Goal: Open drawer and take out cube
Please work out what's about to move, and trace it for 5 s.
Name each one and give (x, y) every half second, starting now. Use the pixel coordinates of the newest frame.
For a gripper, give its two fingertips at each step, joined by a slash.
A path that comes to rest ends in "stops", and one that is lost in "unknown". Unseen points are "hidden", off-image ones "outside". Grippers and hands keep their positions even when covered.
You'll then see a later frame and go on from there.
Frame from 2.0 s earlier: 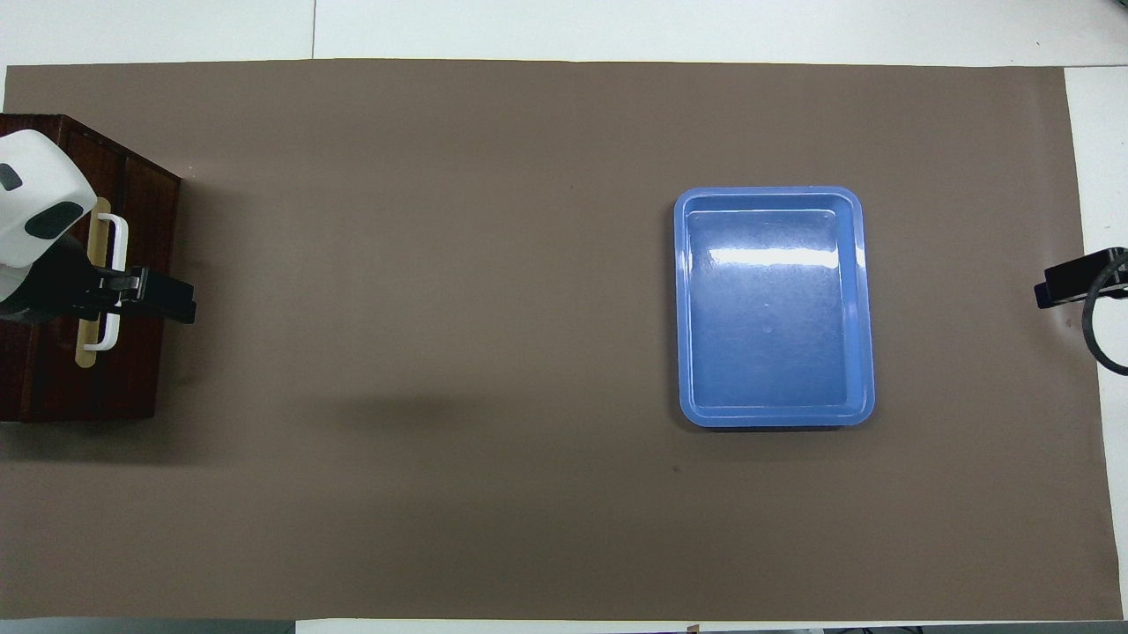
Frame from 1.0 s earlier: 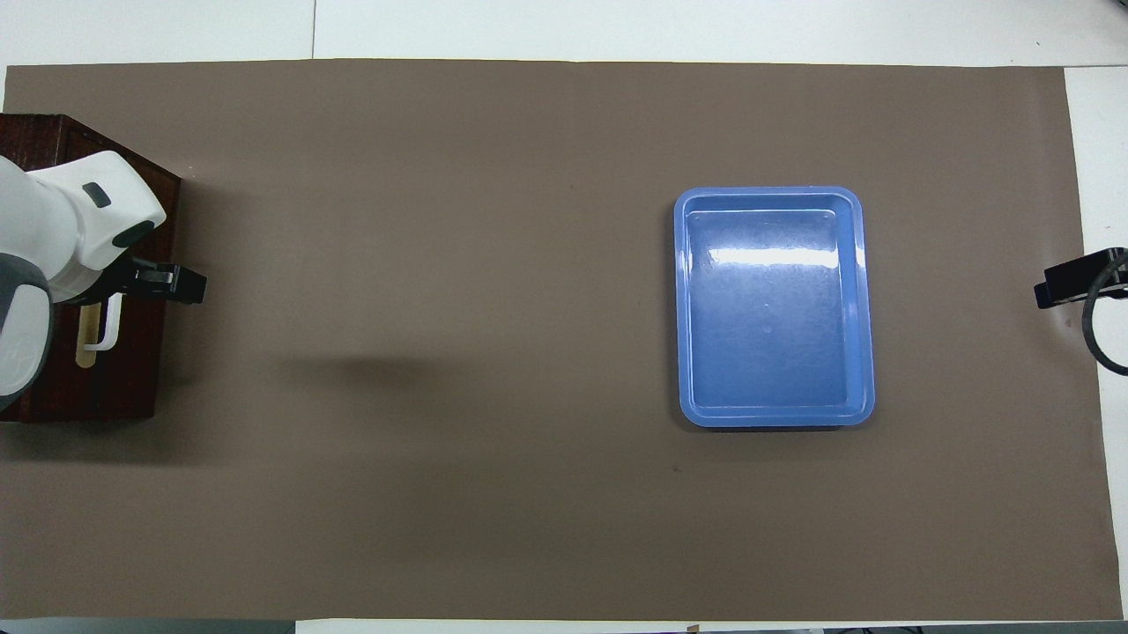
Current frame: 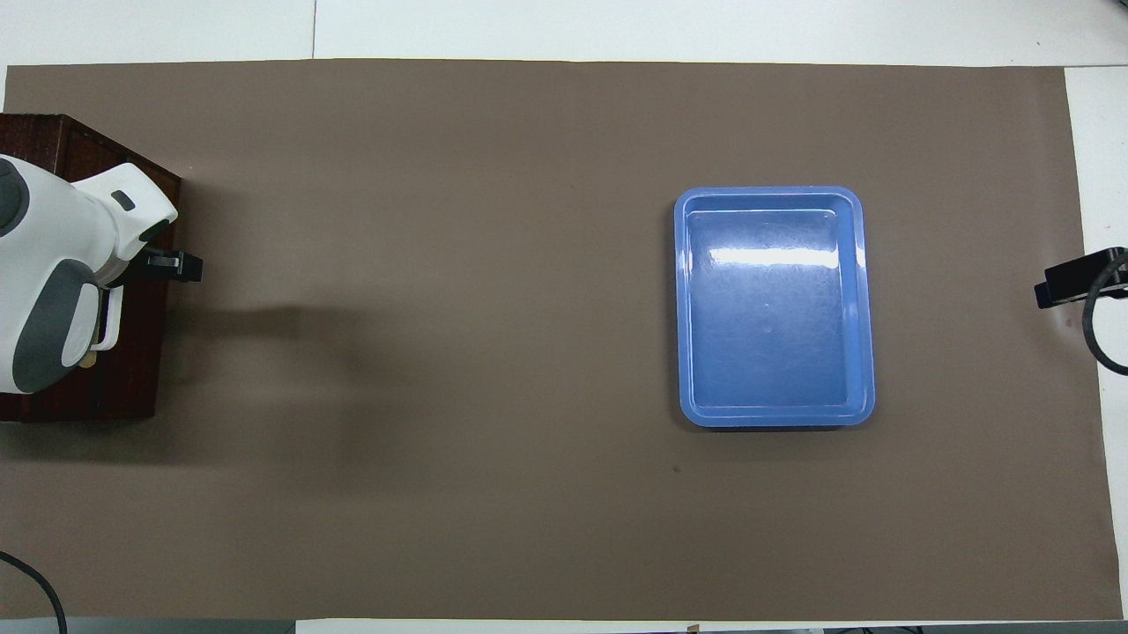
wooden drawer with white handle: (39, 273) (41, 273) (77, 273) (120, 273) stops
robot's left gripper: (178, 275)/(97, 268) (192, 282)/(114, 274) (251, 281)/(176, 266) (301, 287)/(228, 264) (310, 282)/(235, 259) (237, 213)/(153, 234) (123, 181)/(83, 254) (120, 208)/(105, 284) (120, 213)/(115, 286) (134, 224)/(131, 293) (143, 237)/(141, 279)

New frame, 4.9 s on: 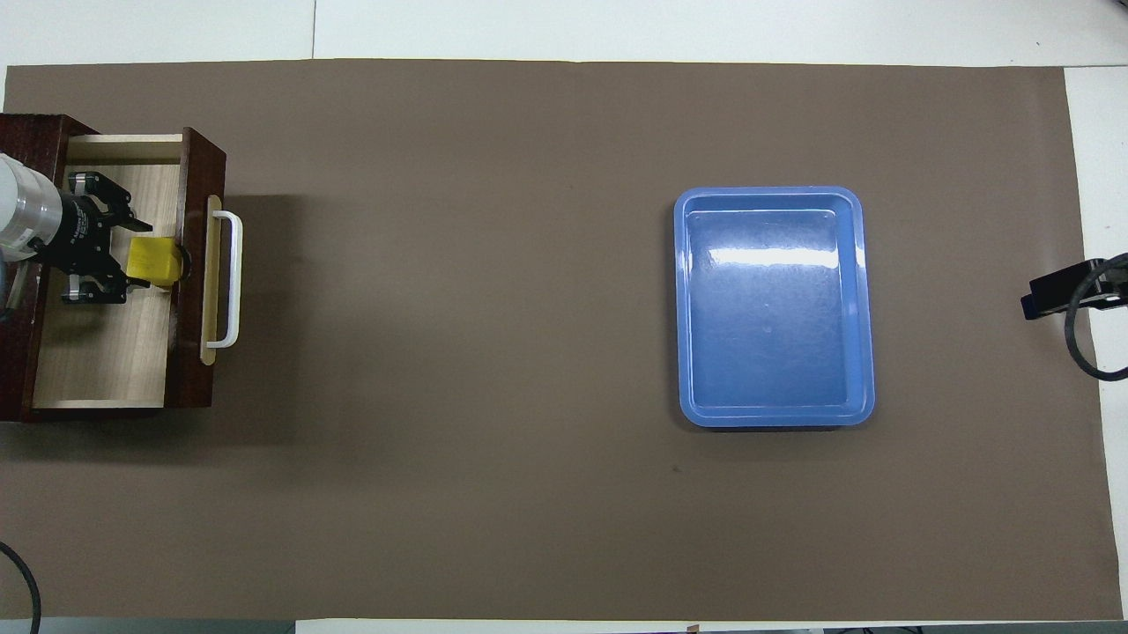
yellow cube: (153, 261) (125, 244) (203, 219) (368, 247) (412, 256) (445, 257) (448, 250) stops
robot's left gripper: (142, 238)/(140, 279) (107, 224)/(104, 267) (174, 192)/(166, 241) (349, 225)/(351, 273) (392, 241)/(401, 287) (419, 239)/(428, 285) stops
robot's right gripper: outside/(1033, 307) outside/(1033, 306) (1099, 301)/(1007, 300) (907, 367)/(842, 316) (672, 357)/(645, 284) (542, 356)/(536, 285) (487, 320)/(486, 246) (474, 320)/(469, 244) (478, 312)/(474, 236) (471, 305)/(466, 227) (470, 306)/(464, 228)

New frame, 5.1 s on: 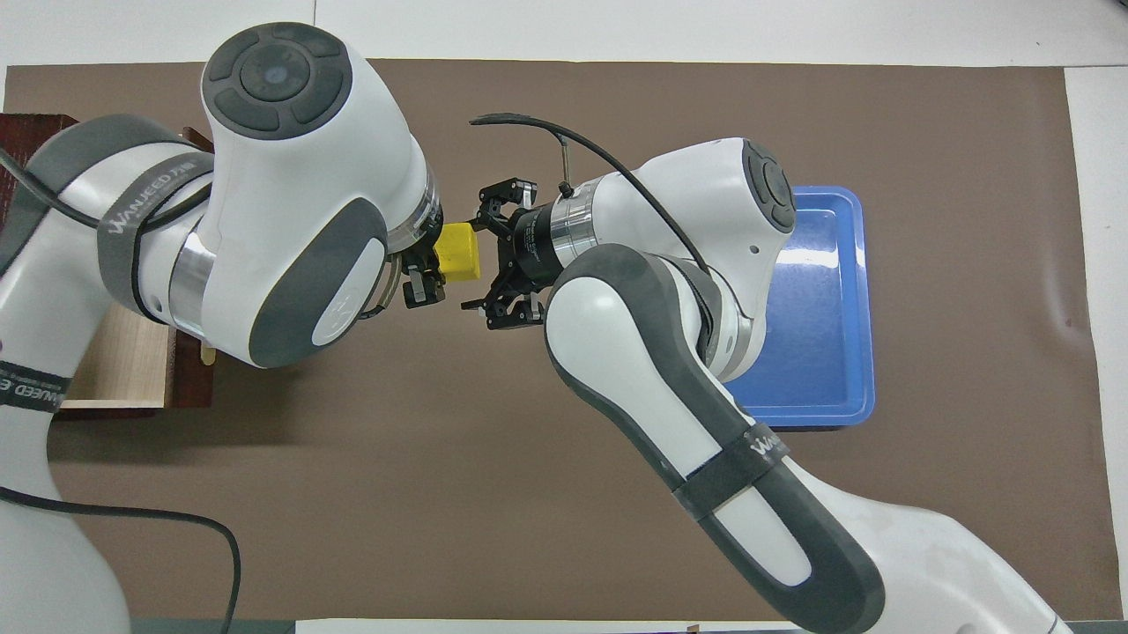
wooden drawer with white handle: (127, 273) (127, 273) (127, 273) (127, 273) (127, 273) (127, 273) (108, 273) (68, 273) (39, 273) stops
yellow cube: (455, 252) (460, 252) (460, 252) (451, 252) (568, 202) (699, 198) (726, 231) (721, 247) (716, 253) stops
robot's left gripper: (422, 233)/(431, 279) (427, 234)/(437, 280) (427, 233)/(437, 279) (407, 214)/(416, 292) (333, 242)/(329, 314) (246, 249)/(236, 320) (201, 241)/(186, 312) (112, 233)/(88, 303) (96, 223)/(70, 293) (195, 175)/(151, 245) (207, 220)/(120, 256)
robot's right gripper: (468, 302)/(464, 231) (472, 280)/(469, 233) (472, 279)/(469, 232) (468, 279)/(465, 231) (582, 226)/(581, 181) (717, 221)/(714, 181) (733, 259)/(730, 223) (727, 267)/(723, 231) (720, 271)/(717, 236) (724, 282)/(718, 227) (740, 266)/(730, 202)

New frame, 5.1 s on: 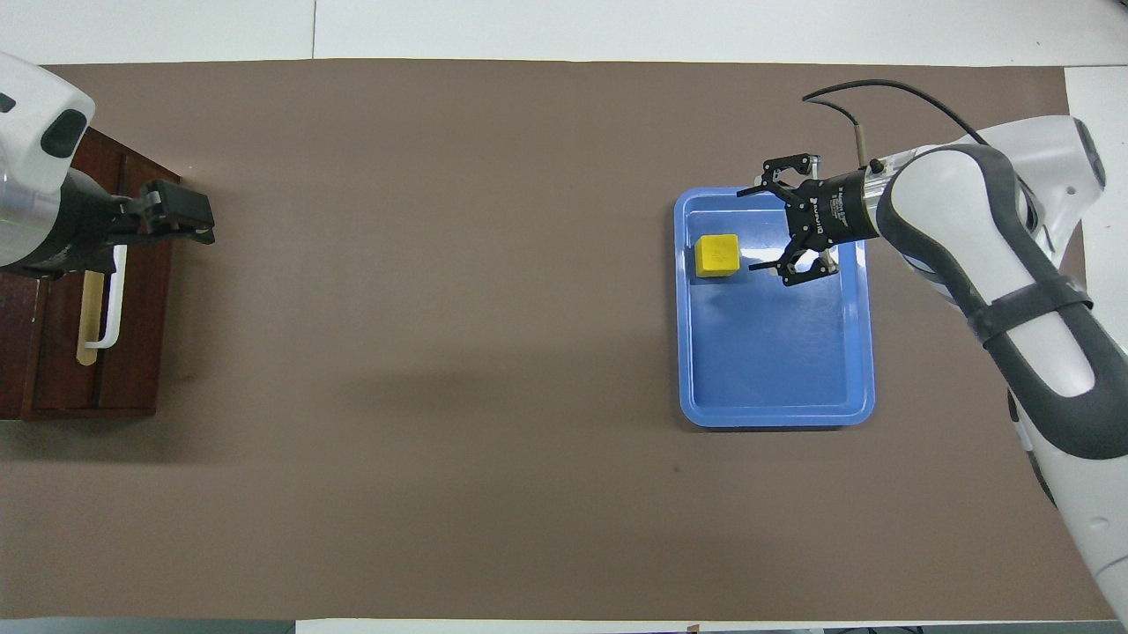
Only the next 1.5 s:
robot's left gripper: (194, 247)/(100, 269) (142, 296)/(46, 292) (160, 296)/(64, 297) (160, 296)/(64, 298)
robot's right gripper: (760, 262)/(747, 195) (933, 265)/(881, 205) (1126, 292)/(1035, 274) outside/(1070, 310)

